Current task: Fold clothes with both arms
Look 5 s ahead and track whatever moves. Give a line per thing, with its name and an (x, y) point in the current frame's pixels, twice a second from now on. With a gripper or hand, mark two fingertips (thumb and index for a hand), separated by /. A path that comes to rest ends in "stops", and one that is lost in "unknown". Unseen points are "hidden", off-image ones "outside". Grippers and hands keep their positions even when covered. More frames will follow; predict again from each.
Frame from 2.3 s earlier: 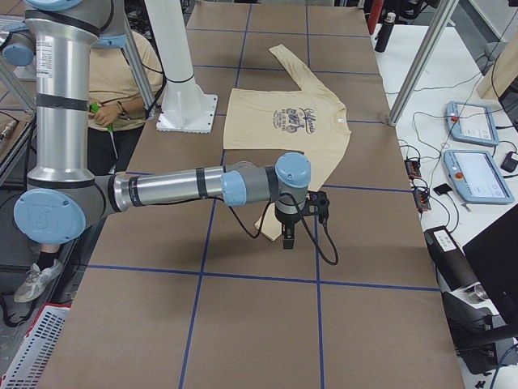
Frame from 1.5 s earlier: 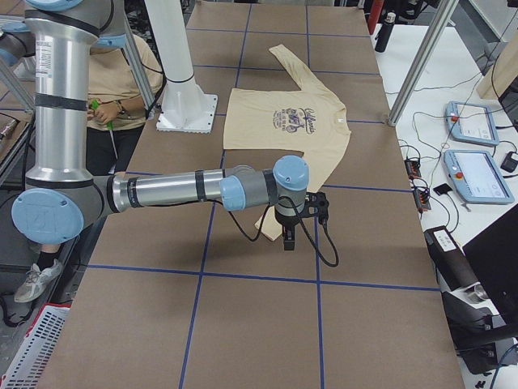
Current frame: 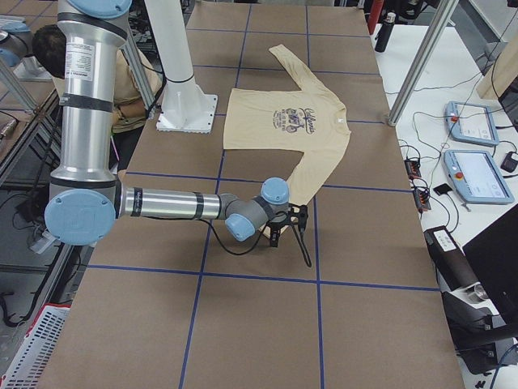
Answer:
robot's right gripper: (278, 223)/(275, 243) (274, 229)/(271, 247) (275, 228)/(272, 246) (277, 227)/(274, 245) (275, 230)/(273, 245) (274, 236)/(273, 242) (275, 231)/(275, 231) (287, 201)/(287, 201) (315, 150)/(315, 150) (329, 108)/(329, 108) (328, 74)/(328, 74)

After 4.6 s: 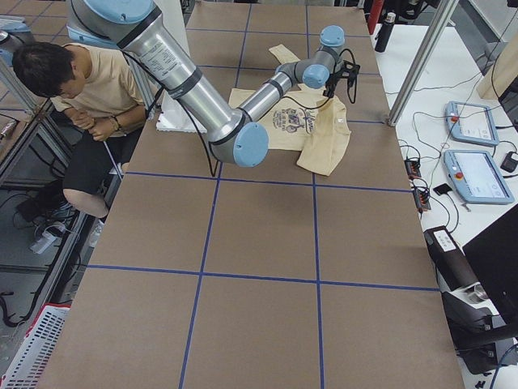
robot's left gripper: outside outside outside outside outside outside (293, 15)/(290, 20) (287, 31)/(284, 36) (286, 38)/(283, 42) (285, 42)/(282, 45) (284, 44)/(282, 46)
robot's right gripper: (331, 97)/(331, 97) (326, 70)/(326, 70) (315, 68)/(315, 68) (313, 69)/(313, 69) (317, 63)/(316, 70) (318, 56)/(315, 70) (311, 76)/(305, 91) (305, 96)/(298, 112) (303, 103)/(296, 120) stops

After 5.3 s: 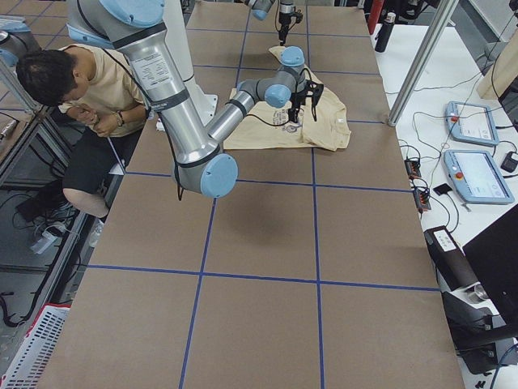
robot's left gripper: (283, 44)/(281, 46) (283, 44)/(281, 46) (283, 45)/(281, 47) (282, 45)/(281, 47) (282, 46)/(282, 46) (285, 44)/(285, 44) (302, 50)/(302, 50) (311, 67)/(311, 67) (317, 89)/(317, 89) (320, 99)/(320, 99) (314, 113)/(314, 113)
robot's right gripper: (303, 106)/(296, 122) (303, 105)/(296, 122) (303, 105)/(296, 121) (303, 104)/(296, 121) (303, 104)/(296, 120) (306, 114)/(298, 132) (306, 135)/(301, 153) (307, 147)/(302, 165) (307, 149)/(303, 167) stops

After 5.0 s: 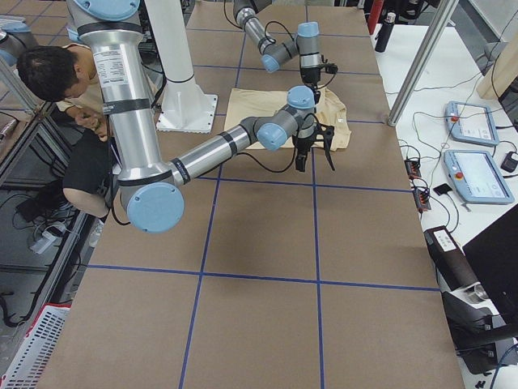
hand on the left: (94, 115)/(100, 121) (93, 115)/(99, 121) (92, 113)/(98, 119) (92, 114)/(97, 119) (92, 117)/(98, 123) (93, 120)/(98, 126) (93, 122)/(98, 128) (93, 123)/(98, 128) (93, 123)/(97, 129) (89, 123)/(90, 128) (85, 123)/(83, 127)
hand on the right: (100, 122)/(96, 130) (99, 122)/(96, 130) (98, 120)/(94, 128) (97, 120)/(93, 128) (98, 123)/(93, 131) (98, 126)/(94, 134) (98, 128)/(94, 136) (98, 128)/(94, 136) (98, 129)/(94, 136) (97, 132)/(93, 139) (97, 135)/(92, 142)
robot's left gripper: (314, 114)/(314, 114) (309, 123)/(310, 123) (306, 117)/(311, 120) (292, 94)/(296, 96) (291, 79)/(293, 82) stops
robot's right gripper: (307, 152)/(302, 171) (306, 155)/(302, 173) (305, 150)/(300, 168) (283, 130)/(273, 146) (252, 130)/(240, 143) (241, 137)/(229, 149) (237, 140)/(226, 151) (234, 141)/(223, 151) (232, 143)/(224, 151) (230, 144)/(224, 149) (227, 147)/(227, 147)

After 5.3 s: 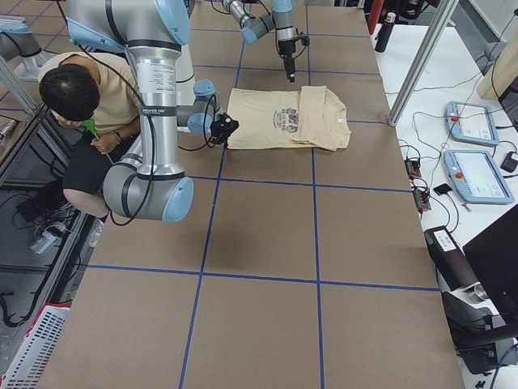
robot's left gripper: (289, 80)/(292, 83) (266, 82)/(269, 87) (245, 81)/(248, 86) (237, 84)/(239, 89) (234, 86)/(236, 91) (234, 88)/(235, 92) (234, 89)/(235, 91) stops

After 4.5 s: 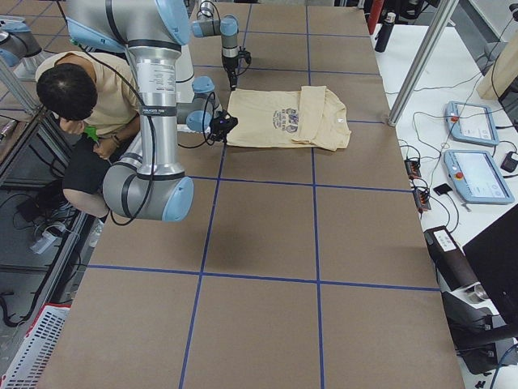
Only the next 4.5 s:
cream long-sleeve printed shirt: (287, 118) (287, 118) (283, 116) (285, 116) (288, 116) (292, 117) (297, 117) (302, 117) (304, 116) (306, 115)
robot's left gripper: (233, 88)/(234, 91) (232, 89)/(232, 89) (228, 83)/(228, 83) (222, 74)/(222, 74) (227, 72)/(227, 72) (260, 71)/(260, 71) (286, 64)/(286, 64) (303, 64)/(303, 64) (316, 70)/(316, 71) (321, 77)/(321, 77)
robot's right gripper: (226, 143)/(226, 143) (226, 143)/(226, 143) (223, 139)/(223, 139) (216, 132)/(216, 132) (221, 130)/(221, 130) (264, 126)/(263, 126) (299, 122)/(298, 122) (320, 125)/(319, 125) (329, 133)/(329, 133) (333, 138)/(333, 138)

